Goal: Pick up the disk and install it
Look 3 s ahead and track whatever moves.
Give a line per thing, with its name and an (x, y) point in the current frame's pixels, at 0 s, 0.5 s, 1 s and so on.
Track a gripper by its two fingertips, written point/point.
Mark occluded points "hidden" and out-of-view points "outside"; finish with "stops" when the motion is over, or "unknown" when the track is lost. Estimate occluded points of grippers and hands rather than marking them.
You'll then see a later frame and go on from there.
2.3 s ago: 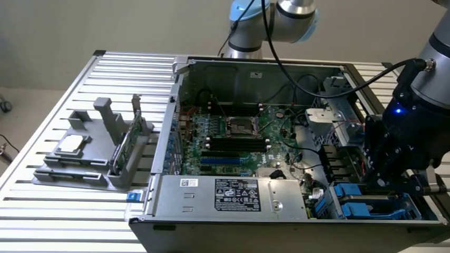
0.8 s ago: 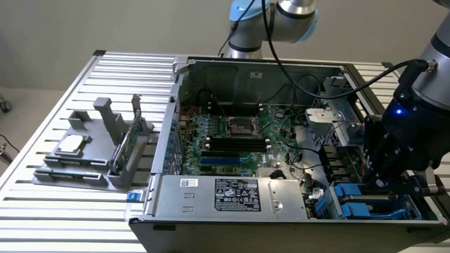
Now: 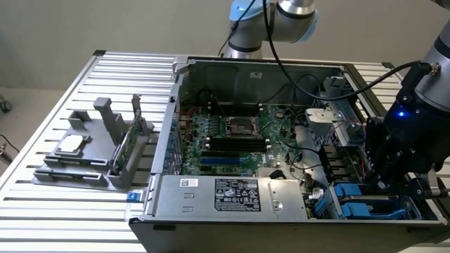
gripper: (374, 191)/(372, 187) (375, 193)/(371, 186) (376, 195)/(369, 183) (366, 194)/(360, 182) (363, 190)/(356, 177) (361, 186)/(357, 178) (361, 186)/(357, 178)

